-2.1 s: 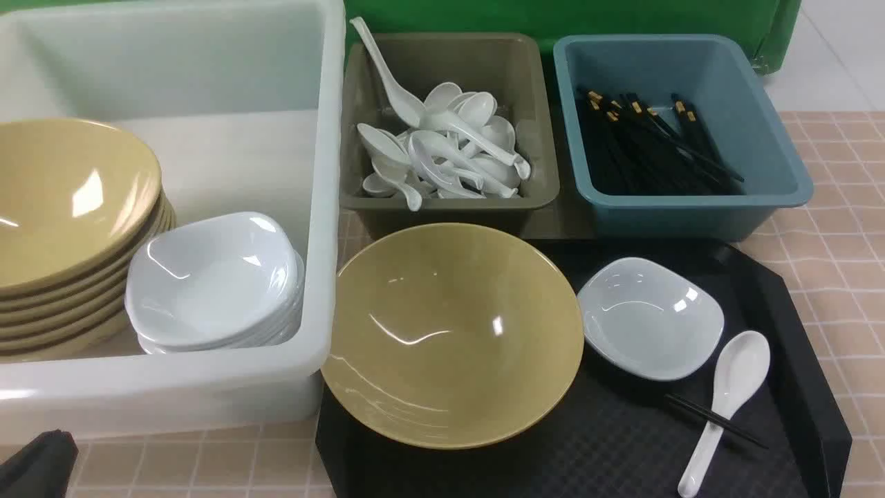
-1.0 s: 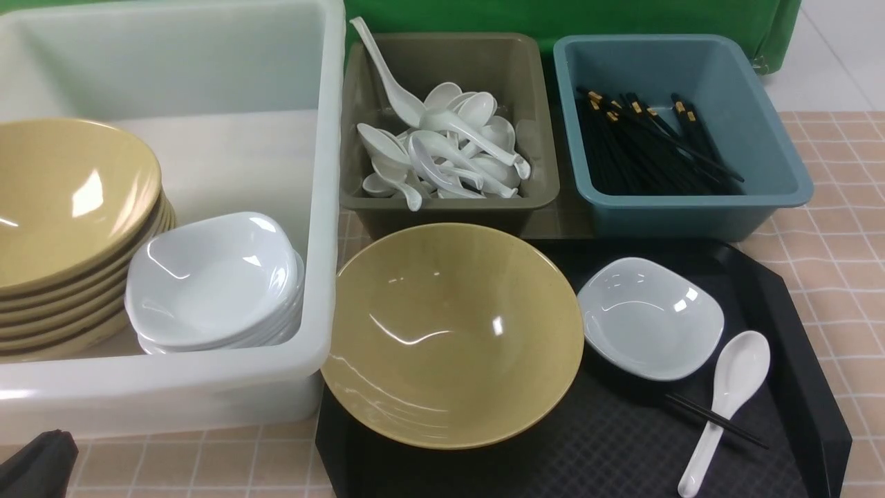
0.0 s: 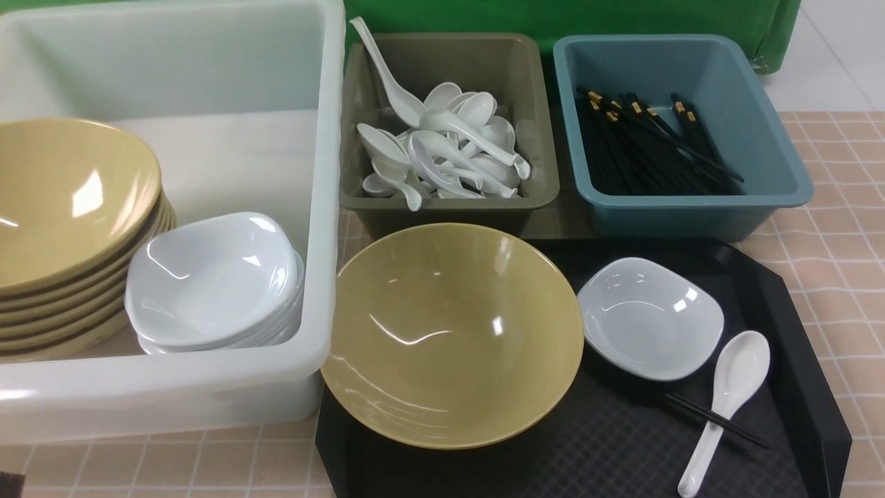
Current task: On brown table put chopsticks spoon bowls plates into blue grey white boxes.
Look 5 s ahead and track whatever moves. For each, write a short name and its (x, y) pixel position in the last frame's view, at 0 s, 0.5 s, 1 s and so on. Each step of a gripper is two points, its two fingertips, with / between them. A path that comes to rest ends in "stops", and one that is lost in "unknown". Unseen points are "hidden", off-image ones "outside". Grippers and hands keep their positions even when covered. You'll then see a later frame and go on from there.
large tan bowl: (452, 336) (452, 336) (452, 336) (452, 337) (479, 342) (490, 343) (497, 342) (432, 298) (69, 94) (29, 178) (33, 191)
robot's left gripper: outside outside outside (426, 224)/(427, 225) (548, 353)/(549, 353) (506, 251)/(523, 260) (402, 270)/(435, 292) (418, 184)/(419, 185) outside outside outside
robot's right gripper: outside outside outside (839, 396)/(843, 394) (826, 395)/(830, 393) (826, 394)/(830, 392) (825, 393)/(830, 390) (824, 392)/(831, 389) (823, 392)/(831, 388) (816, 393)/(825, 390) (806, 419)/(816, 415)

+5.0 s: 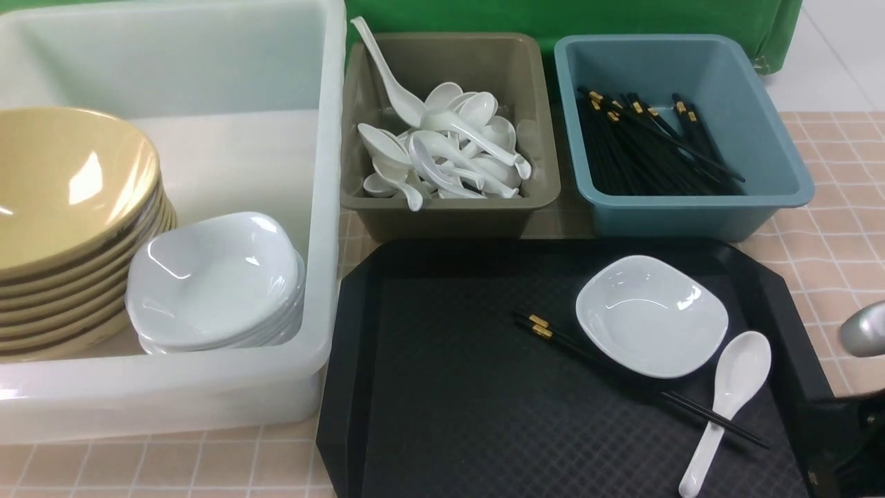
small white dish: (651, 317) (651, 317) (653, 304) (647, 306) (645, 291) (487, 245) (243, 224) (218, 261) (207, 275) stops
robot's left gripper: outside (125, 257)/(127, 258) (74, 428)/(76, 428) (40, 409)/(42, 409) stops
robot's right gripper: (806, 419)/(816, 415) (695, 323)/(737, 306) (661, 314)/(687, 305) (694, 274)/(722, 265) (671, 299)/(686, 297) (563, 162)/(570, 160) (278, 223)/(300, 210) (479, 249)/(509, 206) (655, 359)/(681, 335) (616, 396)/(636, 369) (621, 392)/(629, 380)

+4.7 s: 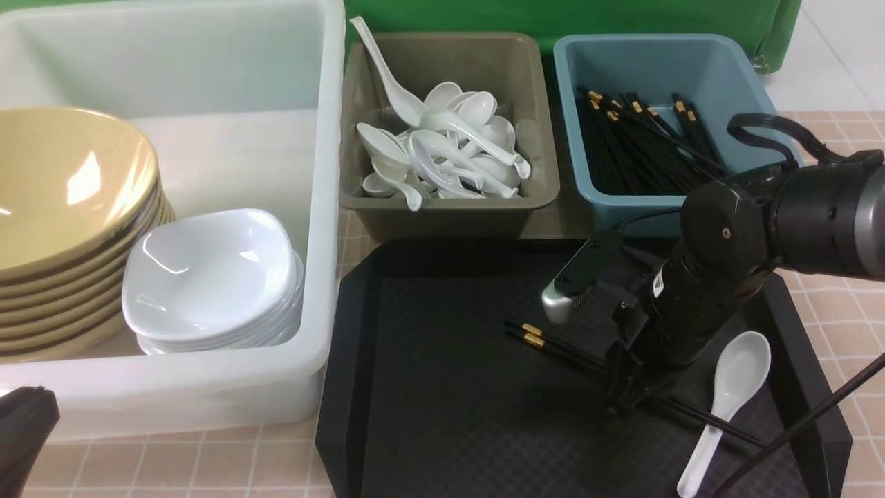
pair of black chopsticks: (636, 385) (631, 360) (630, 323) (648, 235) (666, 147) stops
white soup spoon: (727, 405) (721, 404) (716, 402) (713, 402) (709, 401) (712, 392) (714, 383) (716, 373) (610, 273) (504, 173) (434, 130)
robot's right gripper: (619, 397)/(633, 376) (621, 391)/(630, 379) (608, 321)/(618, 308) (629, 17)/(645, 10) (655, 169)/(694, 165) (701, 336)/(741, 328) (723, 350)/(763, 339) (733, 405)/(772, 394) (711, 400)/(717, 398) (521, 140)/(526, 137) (523, 48)/(553, 36)

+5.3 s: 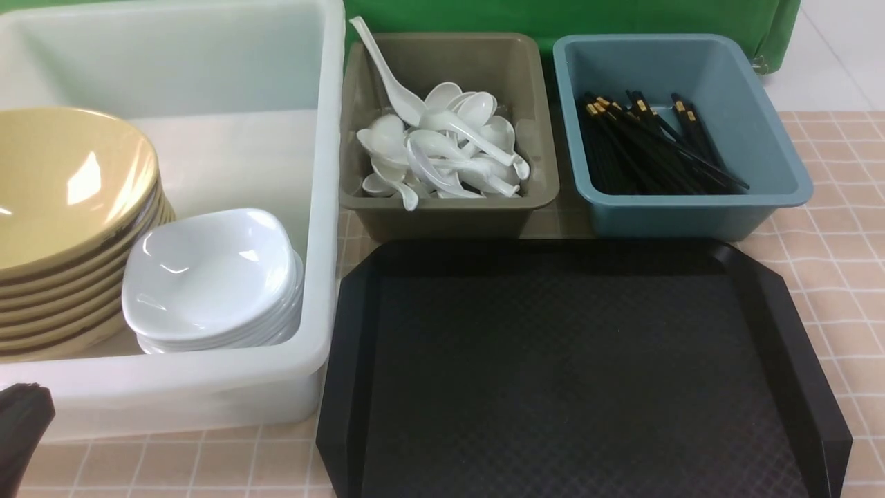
robot's left gripper: (32, 402)/(33, 402) (33, 404)/(34, 404) (36, 408)/(37, 409) (38, 411)/(39, 411) (38, 411)/(39, 411) (38, 411)/(40, 412) (43, 419)/(43, 419) (84, 451)/(85, 451) stops

